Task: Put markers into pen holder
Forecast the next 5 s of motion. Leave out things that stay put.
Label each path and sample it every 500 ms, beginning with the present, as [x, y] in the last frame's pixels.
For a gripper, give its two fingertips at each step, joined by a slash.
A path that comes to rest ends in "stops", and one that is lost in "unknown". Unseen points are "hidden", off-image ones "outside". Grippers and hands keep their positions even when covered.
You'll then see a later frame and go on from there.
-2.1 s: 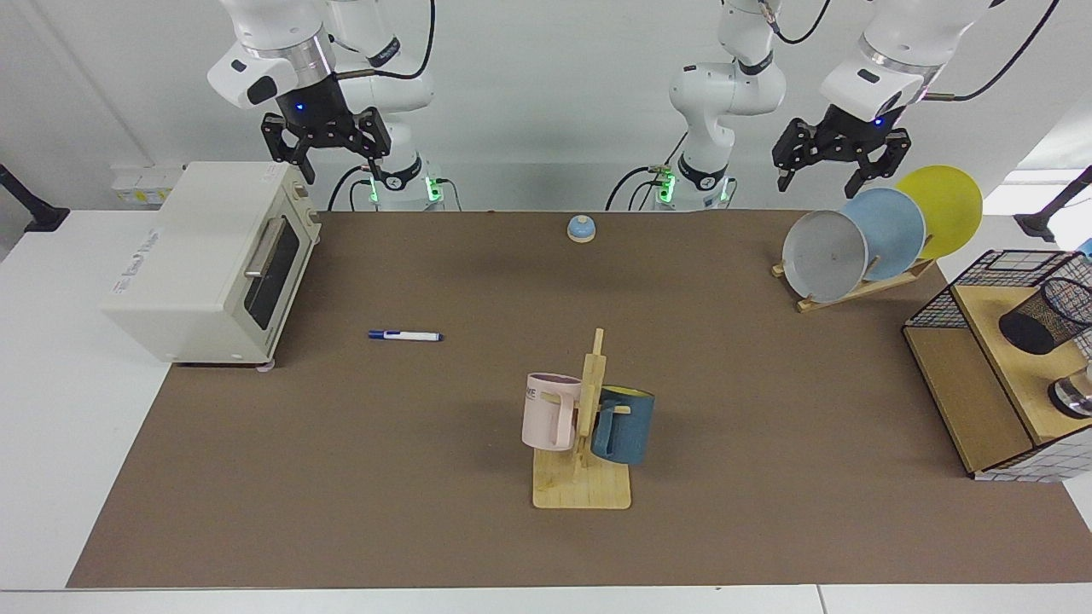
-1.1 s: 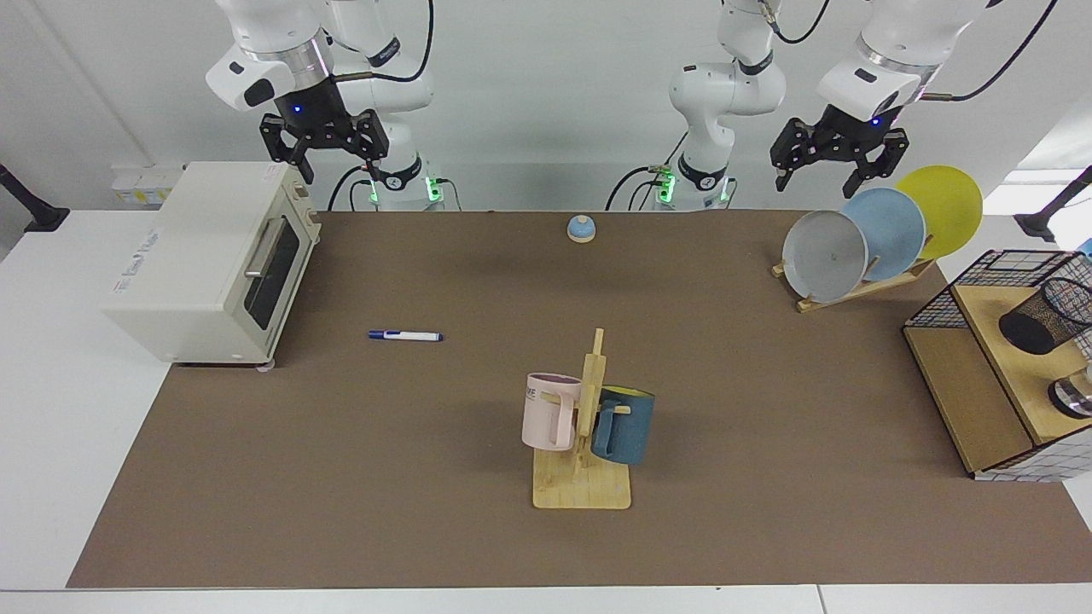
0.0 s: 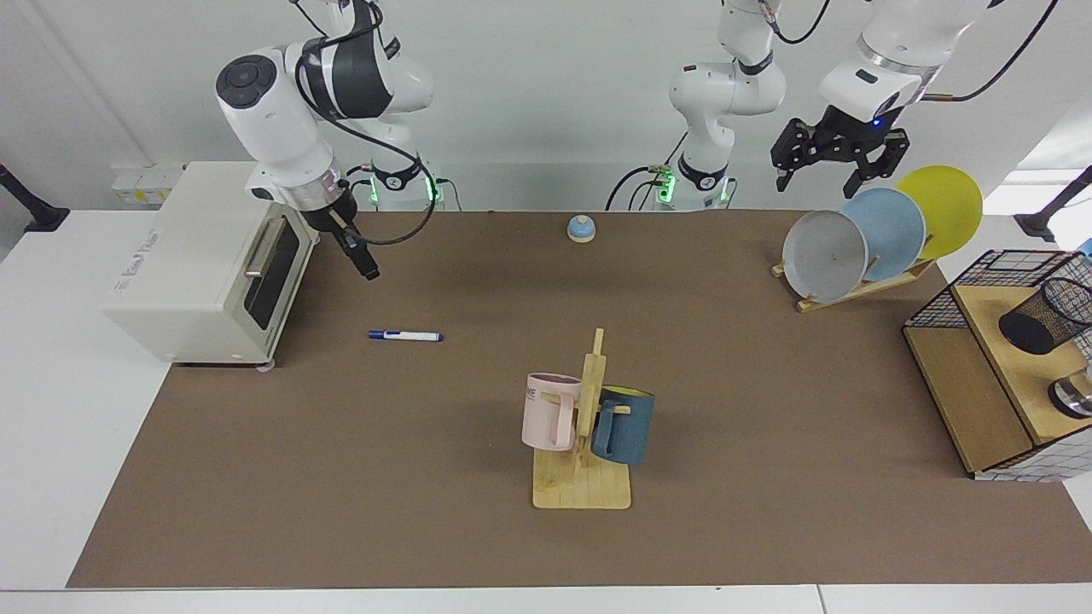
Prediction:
blue-capped white marker: [404, 336] [404, 336] [404, 336] [404, 336] [404, 336] [404, 336] [404, 336] [404, 336] [404, 336] [404, 335] [402, 292]
robot's right gripper: [353, 244]/[375, 277] [351, 285]/[356, 320] [385, 299]/[384, 335] [392, 314]/[388, 349] [408, 324]/[404, 358] [409, 328]/[405, 357] [408, 329]/[405, 355] [403, 329]/[399, 354] [401, 337]/[400, 343] [400, 336]/[399, 342] [393, 302]/[392, 309]

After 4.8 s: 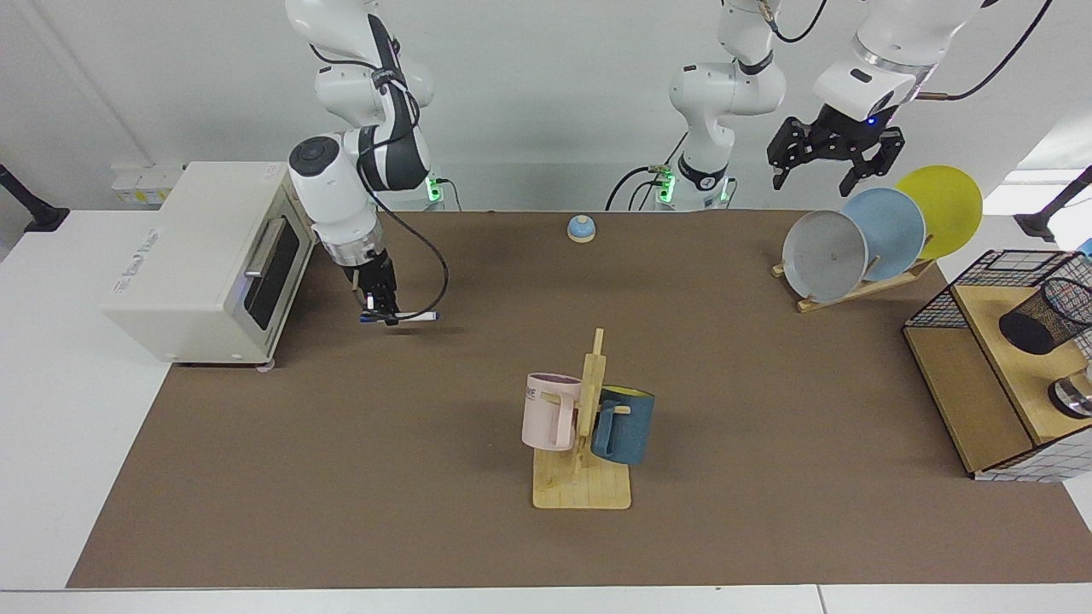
blue-capped white marker: [399, 317] [412, 248] [492, 220] [524, 223] [546, 224] [562, 223] [581, 221] [588, 222] stops
robot's left gripper: [779, 188]/[841, 193] [771, 184]/[832, 188] [743, 178]/[801, 173] [713, 175]/[763, 161] [704, 167]/[764, 177] [719, 166]/[765, 203] [704, 166]/[735, 208] [619, 183]/[644, 222] [617, 187]/[644, 224] [650, 198]/[675, 240] [631, 199]/[654, 242]
robot's right gripper: [396, 320]/[394, 327] [404, 252]/[403, 260] [487, 223]/[487, 230] [525, 227]/[524, 234] [539, 228]/[539, 235] [552, 226]/[552, 233] [579, 222]/[580, 228] stops

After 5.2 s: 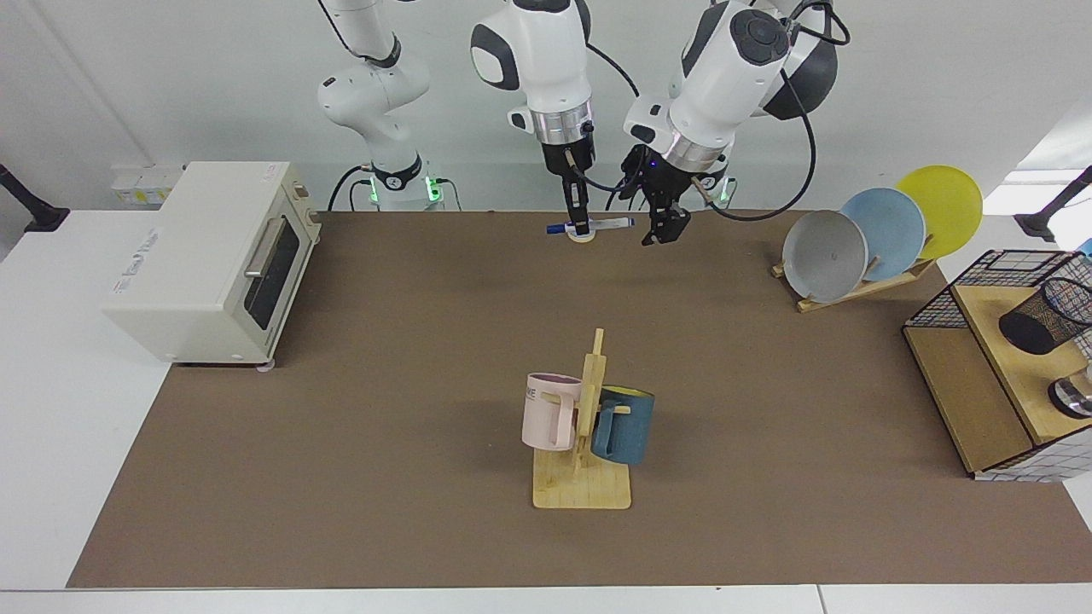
blue-capped white marker: [590, 225] [594, 225] [602, 225] [604, 226] [607, 226] [609, 223] [609, 223] [609, 225] [610, 225] [617, 226] [643, 226]
robot's left gripper: [625, 202]/[647, 244] [606, 201]/[624, 241] [599, 199]/[616, 239] [600, 203]/[616, 237] [603, 207]/[615, 235] [607, 215]/[615, 232] [609, 216]/[615, 231] [613, 221]/[616, 229] [615, 221]/[618, 228] [616, 219]/[619, 227] [646, 226]/[650, 233]
robot's right gripper: [582, 229]/[583, 235] [586, 229]/[587, 235] [595, 228]/[596, 233] [599, 229]/[600, 235] [601, 230]/[602, 235] [601, 228]/[603, 234] [602, 228]/[603, 234] [603, 228]/[604, 234] [603, 228]/[605, 235] [598, 213]/[605, 242] [587, 208]/[597, 238]

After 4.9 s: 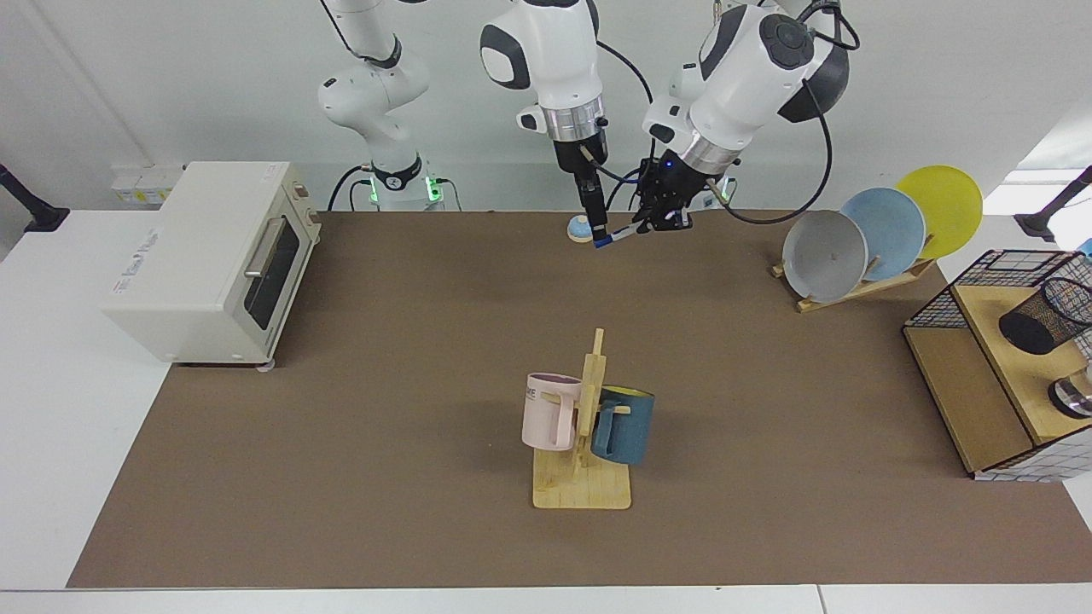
blue-capped white marker: [633, 227] [669, 225] [747, 232] [806, 230] [819, 219] [830, 220] [831, 220] [830, 220] [829, 220] [865, 217] [933, 215]
robot's left gripper: [634, 224]/[638, 232] [672, 221]/[677, 228] [751, 224]/[758, 230] [811, 223]/[820, 230] [825, 209]/[834, 215] [842, 206]/[851, 212] [845, 206]/[854, 211] [841, 205]/[850, 211] [842, 205]/[851, 211] [875, 200]/[885, 206] [943, 195]/[954, 200]
robot's right gripper: [592, 210]/[600, 240] [571, 205]/[581, 236] [566, 205]/[576, 236] [560, 209]/[571, 240] [558, 208]/[569, 239] [557, 209]/[567, 240] [556, 210]/[566, 241] [553, 211]/[563, 242] stops

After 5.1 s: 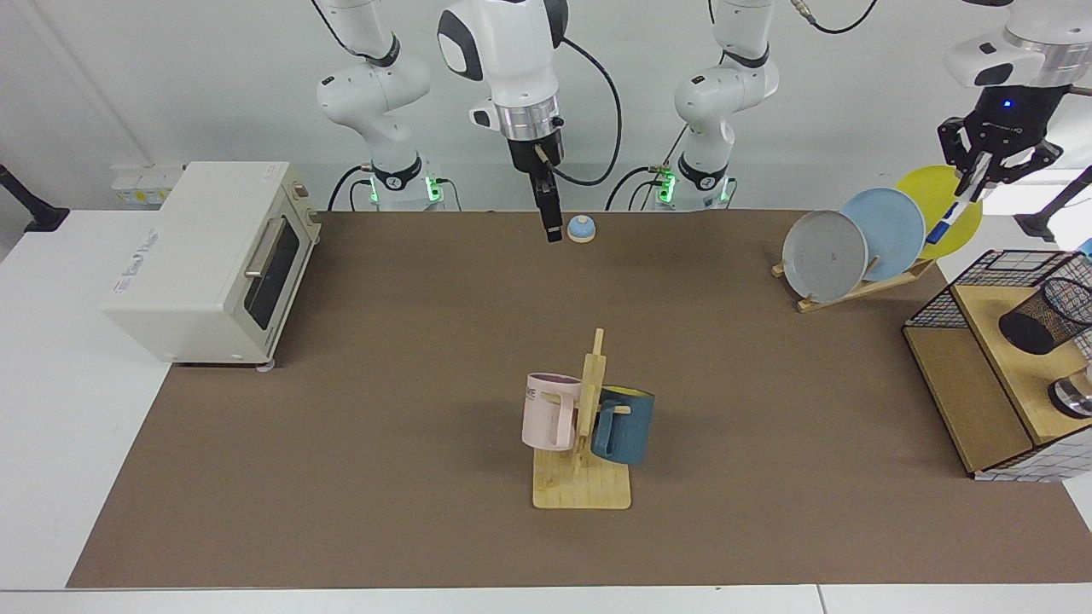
blue-capped white marker: [950, 215] [965, 215] [1031, 212] [1077, 220] hidden [1090, 278] [1085, 295] [1071, 304] stops
robot's left gripper: [962, 195]/[974, 199] [975, 197]/[987, 201] [1056, 183]/[1068, 187] outside outside outside outside [1088, 284]/outside [1080, 287]/outside [1063, 275]/outside [1060, 270]/outside

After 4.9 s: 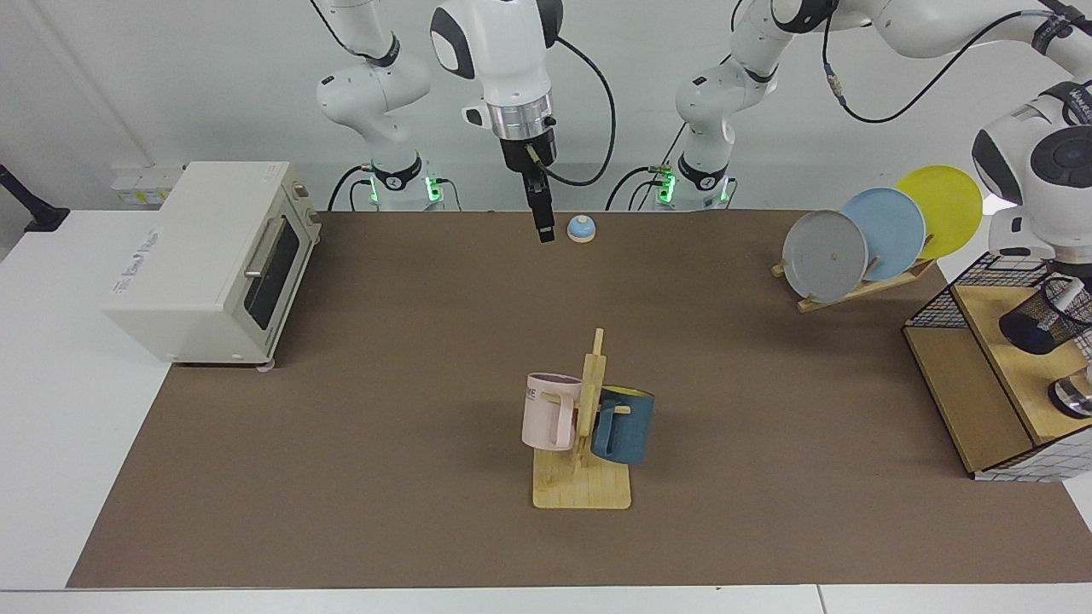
robot's left gripper: [1060, 271]/outside [1067, 246]/outside [978, 215]/[1049, 242] [804, 223]/[870, 244] [715, 206]/[777, 220] [727, 210]/[789, 220] stops
robot's right gripper: [540, 209]/[548, 242] [515, 189]/[534, 218] [466, 177]/[503, 197] [389, 178]/[438, 187] [359, 178]/[414, 181] [333, 182]/[391, 179] [337, 205]/[393, 200] [326, 251]/[383, 246] [319, 259]/[379, 254] stops

